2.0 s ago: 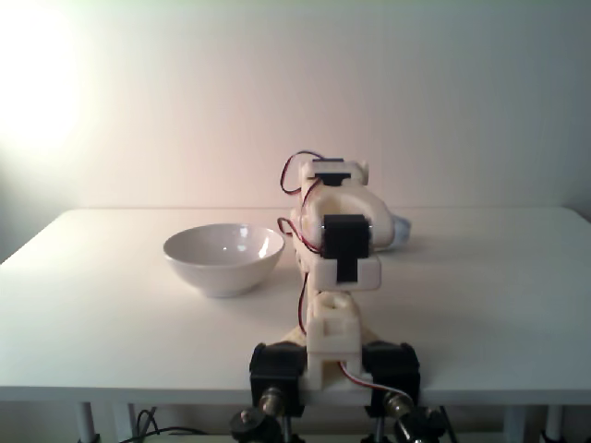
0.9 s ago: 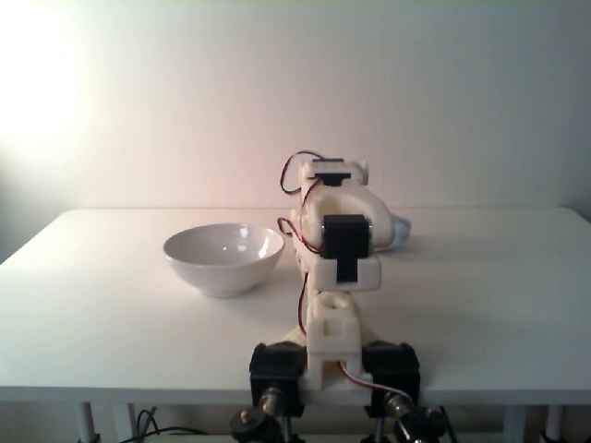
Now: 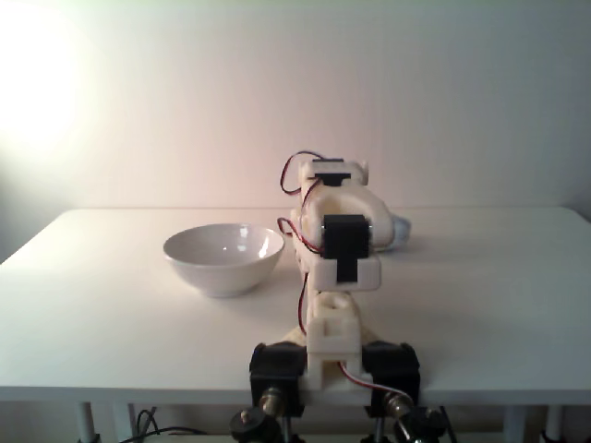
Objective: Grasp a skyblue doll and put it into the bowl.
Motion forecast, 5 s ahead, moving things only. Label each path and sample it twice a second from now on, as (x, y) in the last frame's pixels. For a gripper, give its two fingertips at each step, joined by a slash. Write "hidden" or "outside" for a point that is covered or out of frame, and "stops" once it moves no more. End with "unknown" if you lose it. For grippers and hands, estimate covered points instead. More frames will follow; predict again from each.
white robot gripper: (329, 275)/(321, 275) (330, 253)/(323, 253) (355, 203)/(348, 202) (395, 135)/(388, 133) (410, 131)/(374, 123) (417, 165)/(348, 145) (414, 202)/(333, 174) (405, 230)/(325, 201) (400, 242)/(331, 221) (396, 243)/(353, 238) (389, 243)/(370, 243)

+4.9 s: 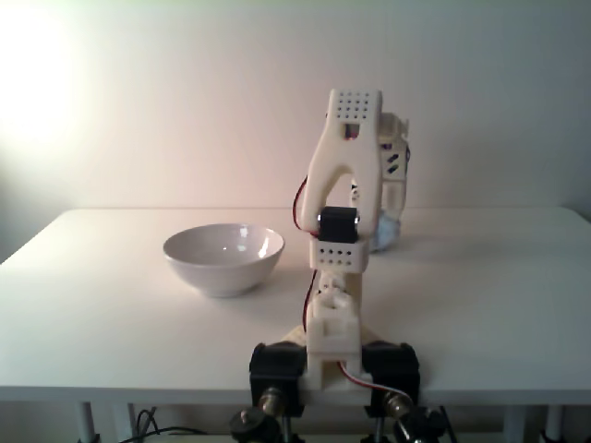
sky-blue plush doll: (368, 230) (368, 230) (378, 181) (363, 67) (294, 96) (224, 125) (227, 197) (230, 212) (231, 222) (232, 232) (232, 238)
white robot gripper: (390, 243)/(370, 243) (388, 243)/(371, 243) (397, 191)/(380, 192) (380, 73)/(364, 74) (302, 99)/(286, 102) (224, 126)/(208, 129) (230, 203)/(212, 206) (231, 220)/(213, 222) (232, 229)/(213, 232) (233, 239)/(213, 242) (238, 237)/(219, 239)

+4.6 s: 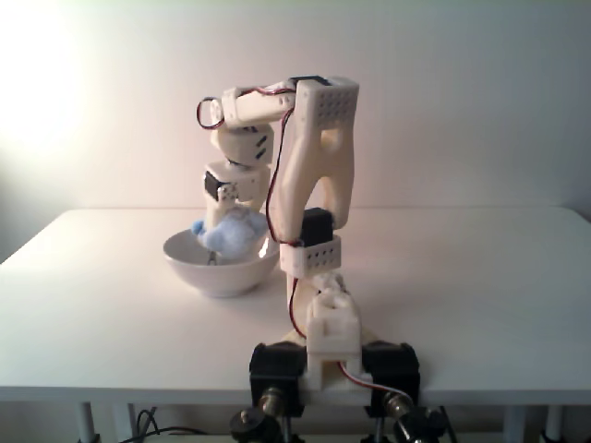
sky-blue plush doll: (232, 234) (232, 239) (232, 245) (232, 250) stops
white robot gripper: (233, 241)/(213, 244) (240, 236)/(220, 238) (247, 231)/(227, 232) (261, 216)/(242, 216) (303, 163)/(289, 163) (324, 174)/(313, 174) (330, 226)/(321, 226) (333, 264)/(326, 264) (332, 276)/(325, 276) stops

